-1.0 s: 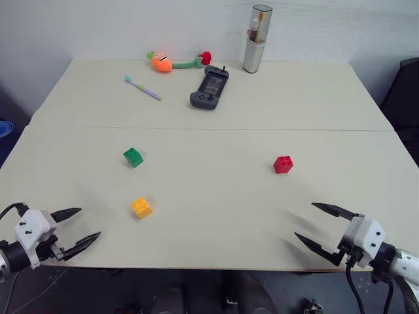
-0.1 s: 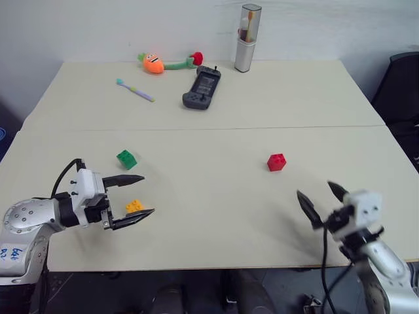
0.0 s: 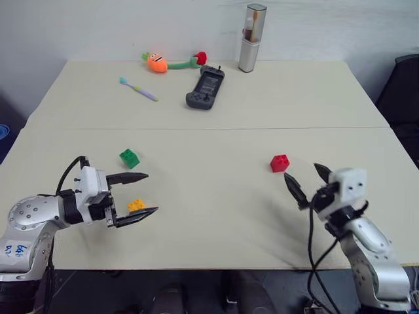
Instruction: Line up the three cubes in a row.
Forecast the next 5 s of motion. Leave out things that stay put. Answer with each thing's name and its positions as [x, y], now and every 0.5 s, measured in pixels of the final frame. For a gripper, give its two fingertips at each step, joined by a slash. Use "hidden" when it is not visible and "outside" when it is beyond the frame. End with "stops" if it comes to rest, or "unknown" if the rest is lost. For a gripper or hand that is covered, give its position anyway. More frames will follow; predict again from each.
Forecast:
red toy brick: [280, 164] [279, 162] [259, 182] [251, 197] [250, 200] [251, 200] [253, 201] [254, 200] [259, 201] stops
green toy brick: [130, 158] [128, 159] [129, 158] [127, 159] [128, 159] [129, 158] [130, 158] [134, 153] [182, 170] [215, 200] [215, 196]
yellow toy brick: [137, 209] [136, 209] [137, 209] [135, 209] [136, 209] [138, 209] [139, 209] [141, 207] [146, 205] stops
left gripper: [149, 175]/[158, 207] [153, 177]/[164, 208] [152, 179]/[163, 210] [148, 176]/[159, 207] [87, 184]/[108, 206] [72, 180]/[95, 191] [113, 147]/[129, 158] [130, 151]/[139, 159] [179, 165]/[183, 179] [213, 193]/[214, 207] [213, 188]/[217, 211]
right gripper: [314, 164]/[284, 172] [290, 157]/[268, 163] [263, 173]/[255, 186] [248, 188]/[249, 203] [262, 177]/[260, 208] [273, 165]/[263, 198] [268, 152]/[255, 187] [268, 158]/[254, 192] [286, 172]/[274, 207] [296, 177]/[284, 212] [297, 175]/[283, 211]

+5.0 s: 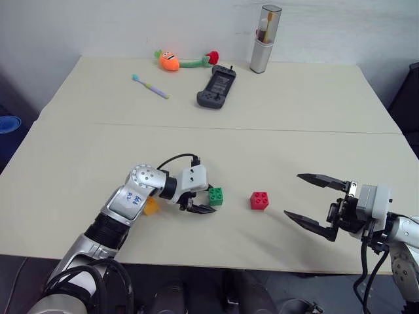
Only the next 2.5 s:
yellow toy brick: [149, 205] [147, 205] [145, 205] [145, 205] [151, 194] [163, 195]
left gripper: [213, 188]/[217, 211] [182, 161]/[185, 186] [74, 196]/[91, 216] [129, 198]/[141, 221] [146, 190]/[156, 204] [162, 189]/[166, 204]
right gripper: [297, 175]/[283, 211] [293, 172]/[282, 208] [262, 175]/[255, 216] [259, 176]/[255, 217] [266, 178]/[259, 217] [272, 182]/[264, 220]

